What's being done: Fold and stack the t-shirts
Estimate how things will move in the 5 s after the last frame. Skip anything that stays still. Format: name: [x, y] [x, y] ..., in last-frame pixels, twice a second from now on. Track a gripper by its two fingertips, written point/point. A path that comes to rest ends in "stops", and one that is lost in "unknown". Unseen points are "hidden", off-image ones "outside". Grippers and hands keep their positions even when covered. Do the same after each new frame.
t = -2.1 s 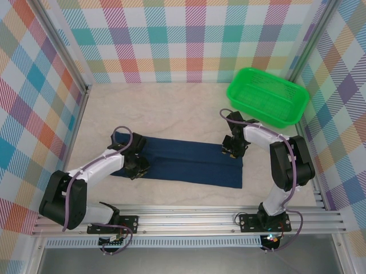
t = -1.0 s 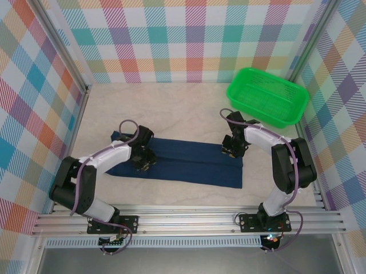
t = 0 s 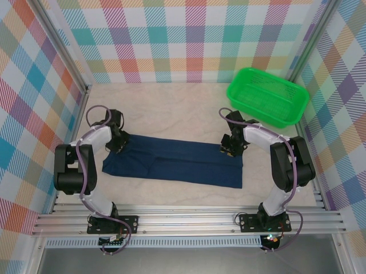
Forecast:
navy printed t-shirt: [173, 161] [173, 161] [173, 161] [173, 161] [173, 162] [176, 156] [181, 141] [176, 139] stops
robot's left gripper: [123, 147]/[125, 145] [121, 158]/[123, 156] [115, 148]/[119, 144] [131, 156]/[133, 154] [126, 154]/[130, 149] [131, 149]/[133, 146] [161, 106]/[163, 103] [169, 101]/[171, 97] [153, 101]/[160, 94] [141, 195]/[151, 189] [150, 193]/[157, 188]
robot's right gripper: [223, 151]/[227, 153] [223, 151]/[227, 154] [223, 151]/[228, 154] [222, 152]/[227, 154] [223, 152]/[228, 153] [225, 159]/[229, 161] [198, 177]/[202, 180] [181, 177]/[185, 180] [195, 158]/[203, 163] [192, 188]/[201, 188] [195, 189]/[201, 190]

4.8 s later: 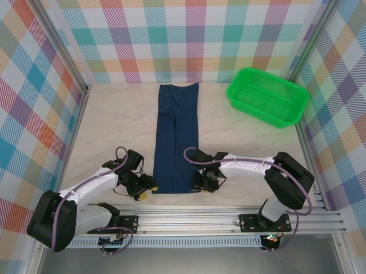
navy printed t-shirt: [177, 140] [177, 143] [178, 146] [179, 145] [179, 136] [180, 129] [180, 128] stops
robot's left gripper: [147, 196]/[156, 189] [152, 192]/[153, 191] [156, 188]/[156, 188] [157, 185]/[157, 185] [158, 155]/[158, 155] [159, 137]/[159, 137] [159, 134]/[159, 134] [157, 128]/[158, 128] [152, 135]/[156, 133] [161, 133]/[165, 131] [159, 132]/[159, 131]
robot's right gripper: [195, 190]/[203, 191] [195, 187]/[196, 187] [197, 192]/[197, 192] [199, 193]/[199, 193] [196, 157]/[196, 157] [198, 142]/[198, 142] [198, 137]/[198, 137] [197, 131]/[198, 131] [202, 130]/[206, 133] [201, 130]/[206, 133] [200, 130]/[200, 130]

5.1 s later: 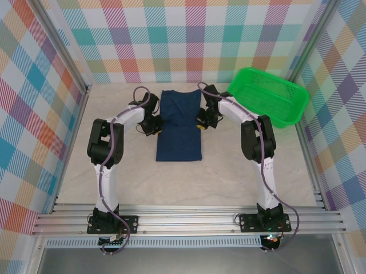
navy printed t-shirt: [180, 126] [180, 126] [180, 126] [180, 126] [180, 126] [180, 126] [180, 126] [180, 127] [180, 152] [180, 153] [179, 146]
robot's left gripper: [158, 132]/[158, 131] [155, 128]/[155, 128] [147, 148]/[153, 143] [151, 165]/[155, 160] [155, 159]/[160, 153] [156, 161]/[160, 158] [162, 156]/[162, 156] [161, 157]/[161, 157] [157, 187]/[157, 187] [155, 178]/[155, 178] [155, 147]/[155, 147]
robot's right gripper: [200, 127]/[200, 127] [199, 129]/[200, 129] [204, 139]/[212, 143] [199, 155]/[206, 161] [198, 157]/[203, 160] [200, 158]/[202, 160] [195, 156]/[199, 160] [198, 159]/[198, 159] [200, 188]/[200, 188] [201, 184]/[201, 184] [200, 151]/[200, 151]

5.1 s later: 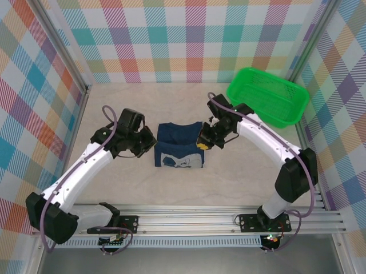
navy printed t-shirt: [179, 145] [178, 143] [178, 138] [176, 132] [175, 126] [174, 124] [174, 124] [172, 123] [165, 118] [124, 105] [114, 103]
robot's left gripper: [154, 143]/[154, 143] [153, 130]/[153, 130] [157, 118]/[157, 118] [157, 114]/[157, 114] [152, 111]/[152, 110] [142, 115]/[147, 110] [154, 132]/[159, 127] [153, 132]/[157, 129] [144, 117]/[144, 117] [108, 100]/[108, 100] [98, 96]/[98, 96]
robot's right gripper: [199, 146]/[199, 146] [197, 134]/[197, 134] [197, 123]/[197, 123] [194, 116]/[194, 117] [188, 104]/[191, 107] [190, 101]/[196, 107] [201, 121]/[204, 123] [200, 121]/[206, 126] [204, 128]/[209, 133] [211, 140]/[217, 145] [213, 141]/[218, 146]

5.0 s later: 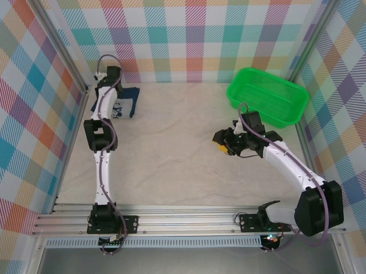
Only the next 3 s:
robot's left gripper: [98, 96]/[98, 96] [86, 96]/[96, 91] [91, 88]/[109, 73] [77, 145]/[98, 131] [99, 156]/[119, 149] [100, 148]/[119, 140] [104, 143]/[123, 136]
robot's right gripper: [213, 141]/[218, 146] [214, 136]/[221, 143] [230, 118]/[247, 126] [238, 125]/[255, 128] [250, 146]/[272, 149] [252, 143]/[272, 147] [246, 135]/[265, 137]

